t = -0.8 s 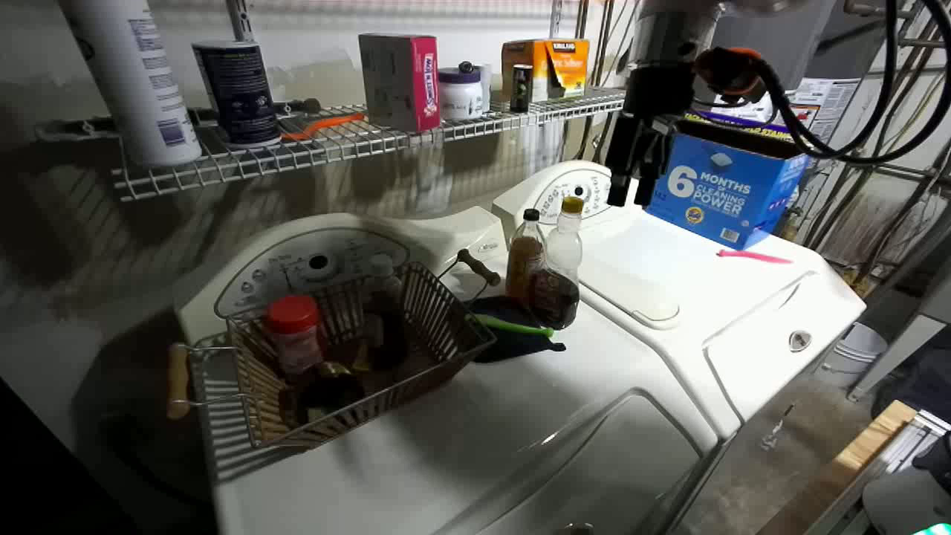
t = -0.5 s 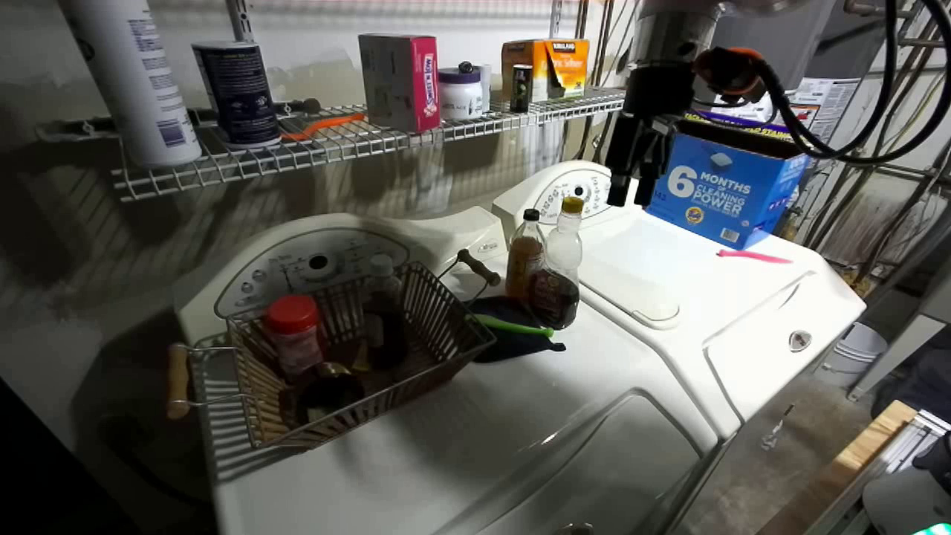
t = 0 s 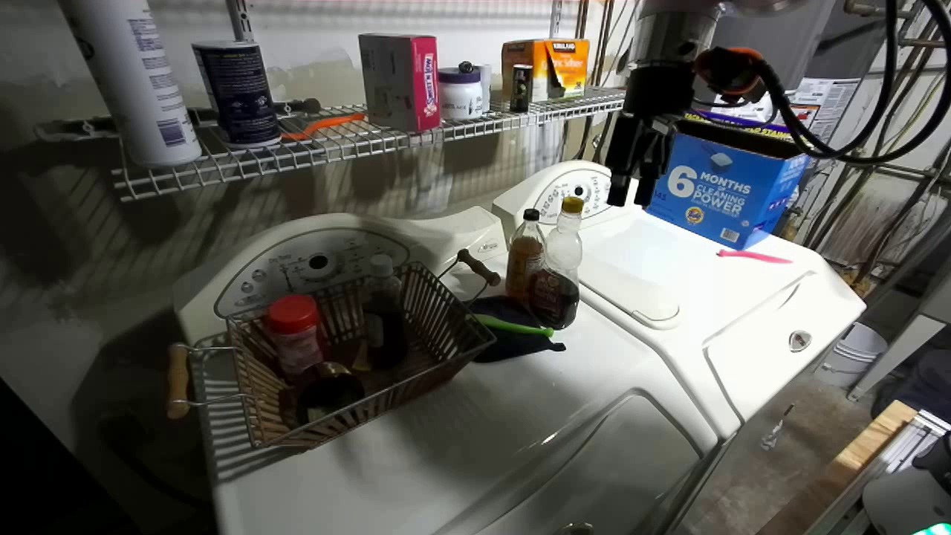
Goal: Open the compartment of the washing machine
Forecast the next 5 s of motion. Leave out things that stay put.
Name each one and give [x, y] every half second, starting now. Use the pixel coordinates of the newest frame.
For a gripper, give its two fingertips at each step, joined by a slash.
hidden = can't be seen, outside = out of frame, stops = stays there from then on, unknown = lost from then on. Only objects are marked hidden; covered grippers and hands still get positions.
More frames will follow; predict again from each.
gripper: [642, 203]/[618, 204] [642, 198]/[618, 198] [668, 212]/[649, 211] [669, 246]/[648, 247] [671, 257]/[650, 258] [674, 260]/[654, 262] [671, 271]/[653, 271] [667, 280]/[648, 278] [661, 285]/[642, 283] stops

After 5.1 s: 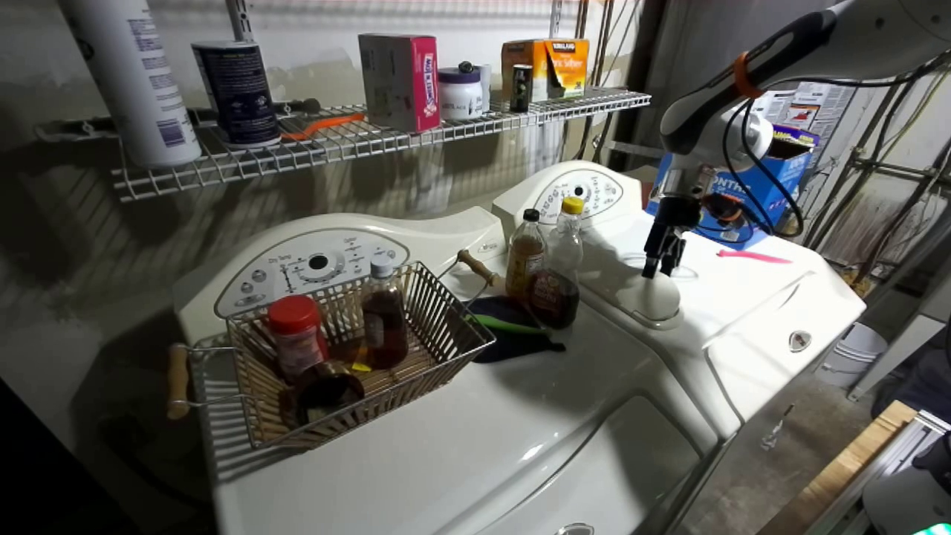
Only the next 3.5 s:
white oblong compartment lid: [623, 281] [620, 277] [615, 280] [607, 291] [599, 303] stops
gripper: [663, 284]/[649, 279] [664, 270]/[655, 261] [655, 276]/[654, 266] [648, 281]/[652, 271] [657, 267]/[658, 258] [669, 244]/[656, 238] [685, 221]/[661, 223] [702, 212]/[674, 218]

